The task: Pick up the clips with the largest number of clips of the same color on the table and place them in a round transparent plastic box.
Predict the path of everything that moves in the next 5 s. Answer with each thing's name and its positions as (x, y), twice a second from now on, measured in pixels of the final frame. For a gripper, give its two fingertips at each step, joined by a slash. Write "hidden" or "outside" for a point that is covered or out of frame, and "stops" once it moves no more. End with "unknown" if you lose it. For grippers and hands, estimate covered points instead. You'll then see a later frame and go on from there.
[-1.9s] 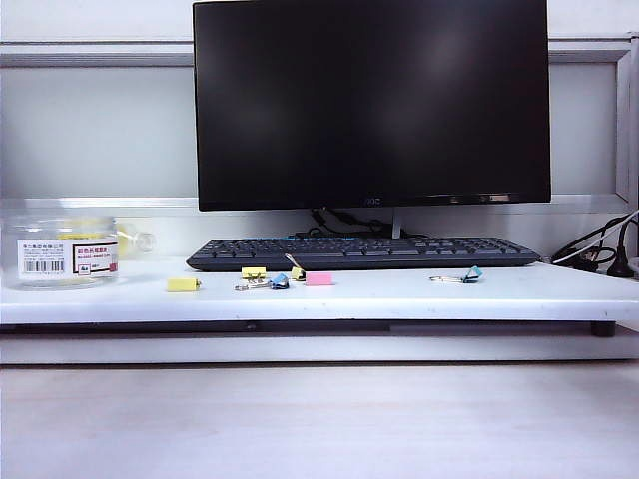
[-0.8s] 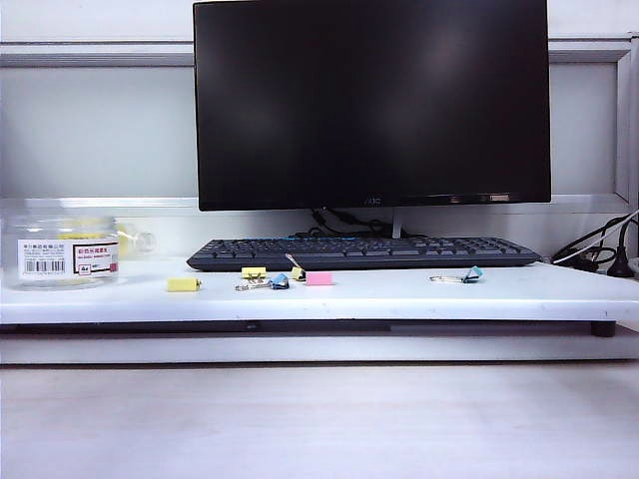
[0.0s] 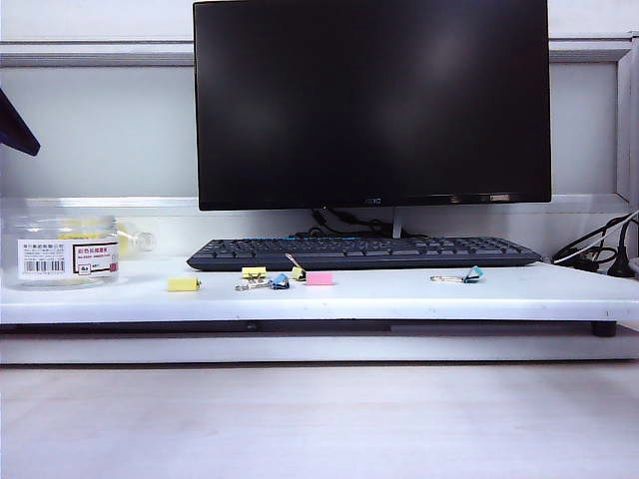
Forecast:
robot's left gripper: outside/(26, 150) (39, 172)/(68, 141) (110, 218)/(138, 188) (178, 262)/(211, 242) (145, 262)/(211, 266) (135, 284)/(212, 282) (152, 296)/(216, 291) (155, 299)/(208, 294) (174, 301)/(221, 299) (171, 303)/(206, 302) (172, 303)/(200, 303)

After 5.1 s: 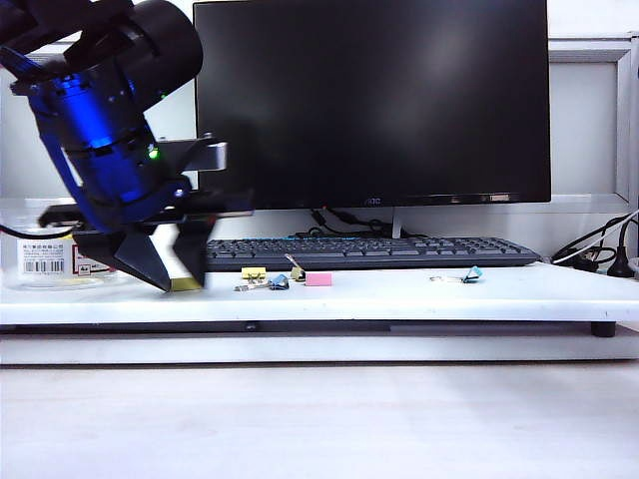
yellow binder clip: (186, 283) (185, 283) (185, 283) (189, 283) (187, 283) (170, 283) (152, 283) (147, 283) stops
robot's left gripper: (171, 303)/(204, 302) (161, 301)/(202, 297) (163, 302)/(205, 292) (176, 313)/(218, 302) (165, 313)/(206, 305) (140, 315)/(183, 311) (149, 314)/(188, 311) (102, 282)/(167, 295) (99, 280)/(162, 291) (120, 285)/(179, 291) (133, 290)/(182, 295)

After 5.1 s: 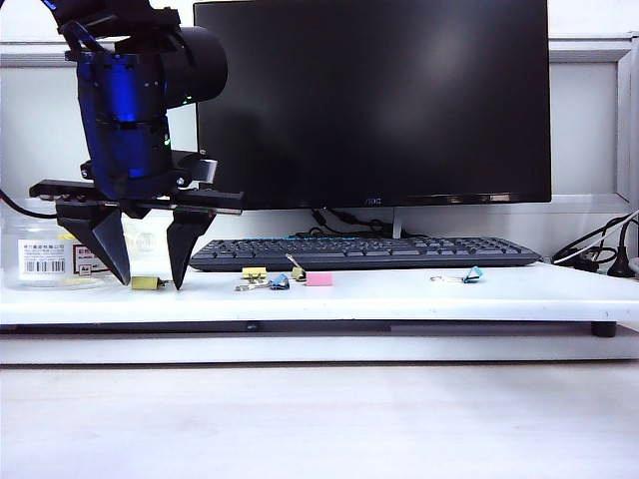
yellow binder clip: (147, 283) (173, 282) (173, 282) (173, 282) (172, 282) (170, 282) (168, 282) (172, 280) (174, 245) (148, 182) (117, 190)
robot's left gripper: (135, 291)/(183, 295) (141, 293)/(181, 296) (157, 297)/(206, 296) (154, 297)/(203, 295) (149, 295)/(198, 293) (156, 294)/(192, 293) (162, 294)/(187, 293) (166, 293)/(185, 292) (181, 262)/(200, 262) (137, 156)/(155, 158) (69, 173)/(87, 177)

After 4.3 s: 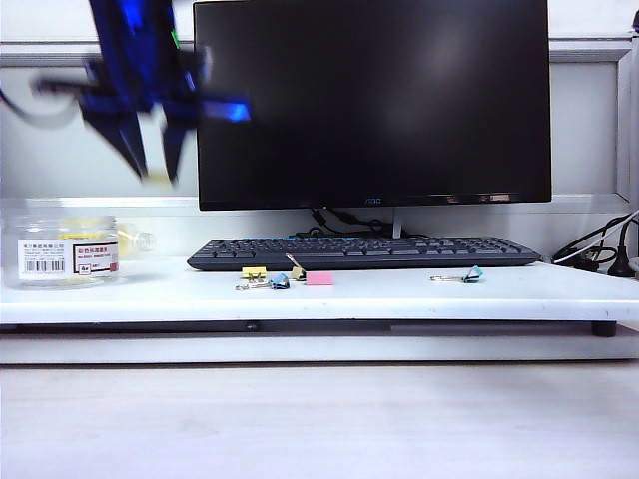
yellow binder clip: (158, 180) (126, 188) (95, 195) (64, 203) (60, 274) stops
robot's left gripper: (155, 182)/(173, 184) (89, 164)/(107, 168) (53, 185)/(71, 189) (58, 206)/(81, 211) (54, 202)/(93, 210) (77, 211)/(119, 214) (223, 218)/(260, 206) (221, 256)/(266, 243) (241, 258)/(287, 248) (248, 262)/(292, 253) (231, 279)/(276, 273)

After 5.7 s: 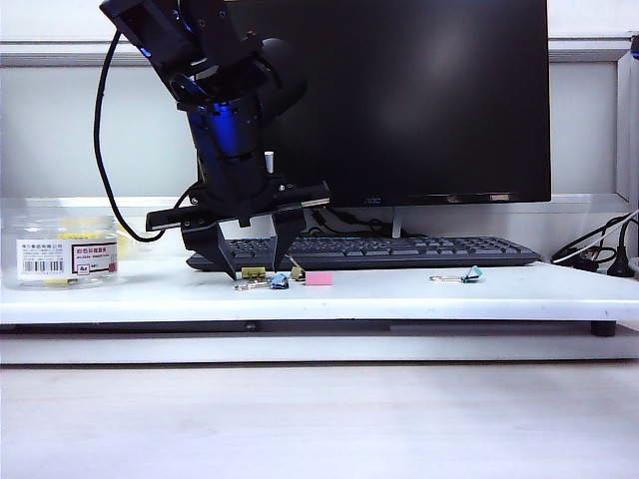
yellow binder clip: (254, 273) (254, 273) (253, 273) (251, 273) (251, 274) (250, 272) (222, 230) (153, 214) (85, 199) (62, 200) (61, 210)
robot's left gripper: (241, 284)/(280, 278) (235, 289)/(273, 286) (244, 297)/(282, 294) (249, 298)/(272, 297) (252, 297)/(269, 296) (250, 282)/(267, 282) (224, 224)/(241, 226) (148, 162)/(165, 165) (89, 203)/(106, 207) (69, 205)/(86, 208) (67, 215)/(85, 219)

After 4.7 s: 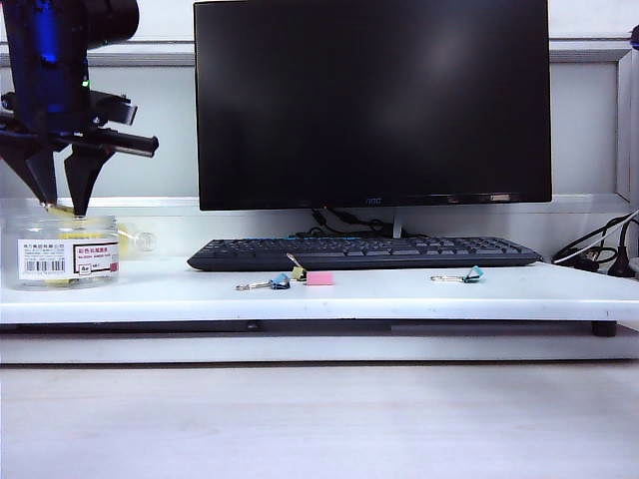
yellow binder clip: (60, 277) (60, 277) (60, 277) (76, 278) (86, 278) stops
yellow binder clip: (60, 210) (61, 210) (62, 248) (73, 276) (80, 276) stops
round transparent plastic box: (60, 252) (60, 252) (60, 252) (81, 252) (94, 252) stops
robot's left gripper: (66, 215)/(83, 218) (66, 215)/(85, 219) (59, 214)/(93, 220) (106, 215)/(142, 214) (166, 193)/(203, 188) (248, 185)/(286, 176) (286, 226)/(323, 217) (282, 247)/(321, 239) (285, 252)/(324, 242) (291, 254)/(319, 247) (296, 272)/(323, 265)

